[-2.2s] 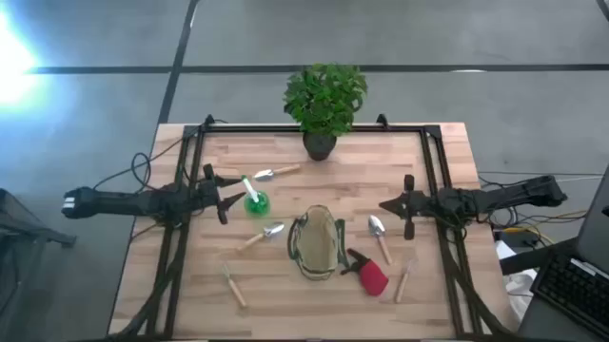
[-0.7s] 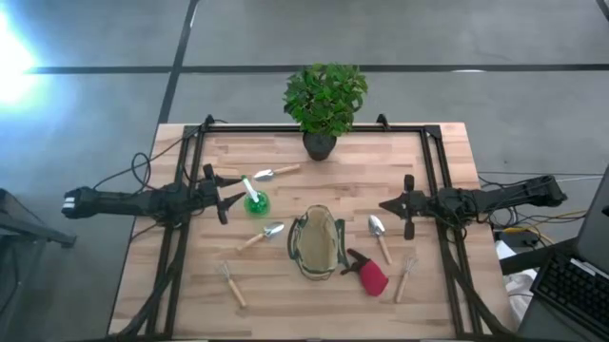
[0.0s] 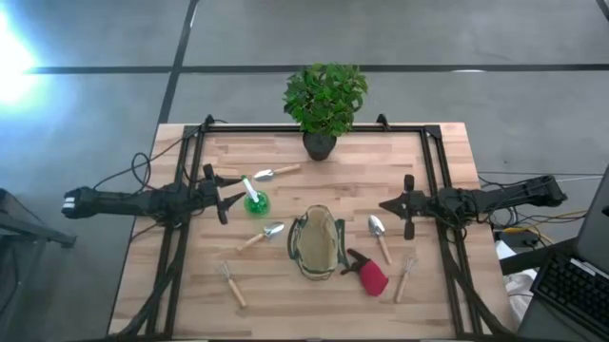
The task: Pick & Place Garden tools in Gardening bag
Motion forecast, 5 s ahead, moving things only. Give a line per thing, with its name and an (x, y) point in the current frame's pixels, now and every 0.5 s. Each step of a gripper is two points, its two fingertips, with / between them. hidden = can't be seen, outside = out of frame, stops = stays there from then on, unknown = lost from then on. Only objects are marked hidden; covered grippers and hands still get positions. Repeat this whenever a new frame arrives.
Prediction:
robot's left gripper: (243, 184)/(247, 195) (243, 184)/(247, 195) (243, 184)/(247, 195) (243, 183)/(247, 195) (243, 181)/(247, 193) (235, 165)/(239, 177) (234, 180)/(240, 189) (237, 181)/(242, 189) (239, 180)/(244, 189) stops
robot's right gripper: (378, 205)/(378, 205) (378, 205)/(378, 205) (379, 204)/(379, 204) (381, 199)/(381, 199) (378, 199)/(378, 199) (362, 203)/(362, 203) (369, 195)/(369, 195) (370, 192)/(370, 192) stops

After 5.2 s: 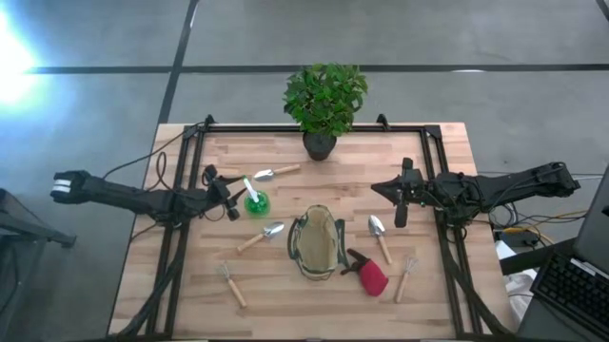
green spray bottle: (256, 199) (254, 198) (251, 198) (252, 197) (263, 195) (290, 199) (315, 205) (317, 217) stops
robot's left gripper: (243, 178)/(248, 187) (244, 178)/(248, 185) (245, 179)/(246, 182) (249, 177)/(249, 177) (263, 172)/(263, 172) (301, 175)/(301, 175) (317, 180)/(317, 180) (316, 192)/(316, 192) (318, 194)/(318, 194) (318, 192)/(318, 192) (319, 197)/(320, 198)

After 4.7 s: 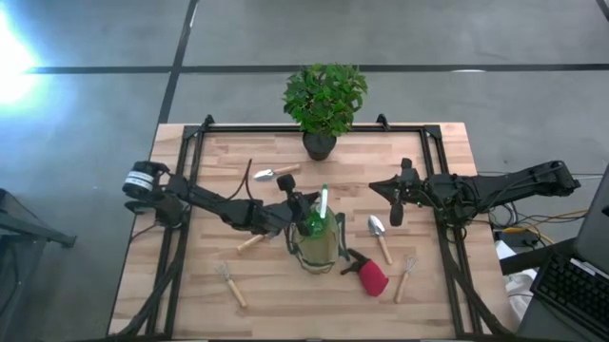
beige and green gardening bag: (317, 238) (317, 237) (317, 237) (317, 237) (317, 237) (315, 234) (314, 234) (312, 232) stops
robot's left gripper: (318, 193)/(318, 193) (318, 196)/(318, 196) (316, 194)/(316, 194) (317, 197)/(317, 197) (316, 194)/(318, 200) (313, 192)/(313, 202) (310, 192)/(310, 202) (306, 189)/(306, 199) (305, 184)/(306, 194) (303, 179)/(304, 189) (283, 182)/(285, 191)

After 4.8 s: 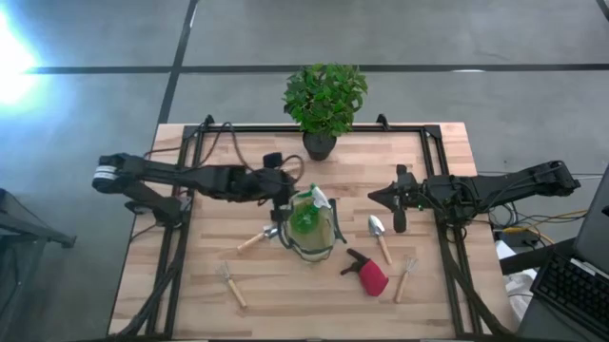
robot's left gripper: (296, 180)/(297, 190) (280, 190)/(282, 199) (276, 198)/(278, 206) (282, 203)/(284, 211) (282, 207)/(284, 215) stops
robot's right gripper: (368, 197)/(368, 197) (357, 199)/(357, 199) (339, 194)/(339, 194) (341, 189)/(341, 189) (342, 192)/(342, 192) (340, 184)/(340, 184) (340, 185)/(340, 185) (339, 185)/(339, 185) (329, 191)/(329, 191) (314, 201)/(314, 201) (323, 196)/(323, 195)

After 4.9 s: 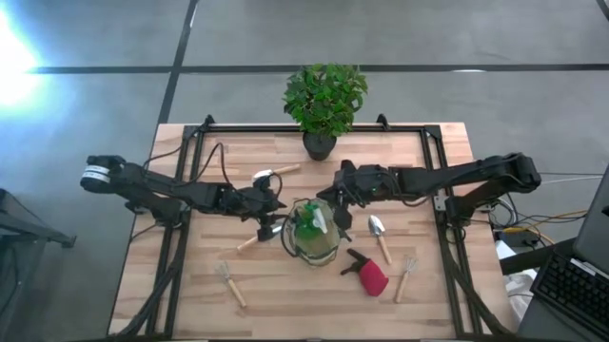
robot's left gripper: (286, 207)/(287, 215) (278, 192)/(280, 201) (275, 189)/(277, 198) (274, 189)/(276, 198) (274, 189)/(276, 198) (274, 189)/(276, 198) (270, 188)/(272, 196) stops
robot's right gripper: (318, 196)/(318, 196) (335, 210)/(335, 210) (330, 245)/(330, 245) (325, 243)/(325, 243) (322, 239)/(322, 239) (316, 224)/(316, 224) (328, 215)/(328, 215) (363, 251)/(363, 251) (364, 270)/(367, 264) (357, 271)/(359, 261) (354, 269)/(356, 262)

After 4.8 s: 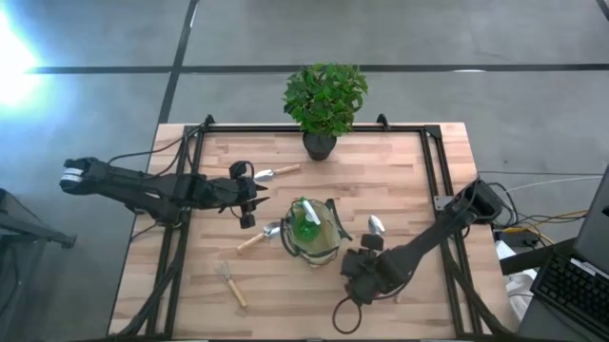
red and black glove: (367, 273) (367, 266) (366, 260) (365, 254) (351, 243) (334, 236) (323, 229) (317, 229) (312, 229) (313, 230) (318, 234)
robot's right gripper: (354, 270)/(356, 261) (355, 267)/(355, 267) (362, 270)/(362, 270) (365, 248)/(365, 248) (352, 236)/(352, 236) (336, 229)/(336, 229) (330, 222)/(330, 222) (326, 223)/(326, 223) (316, 222)/(316, 222) (316, 225)/(316, 225) (318, 231)/(318, 231)

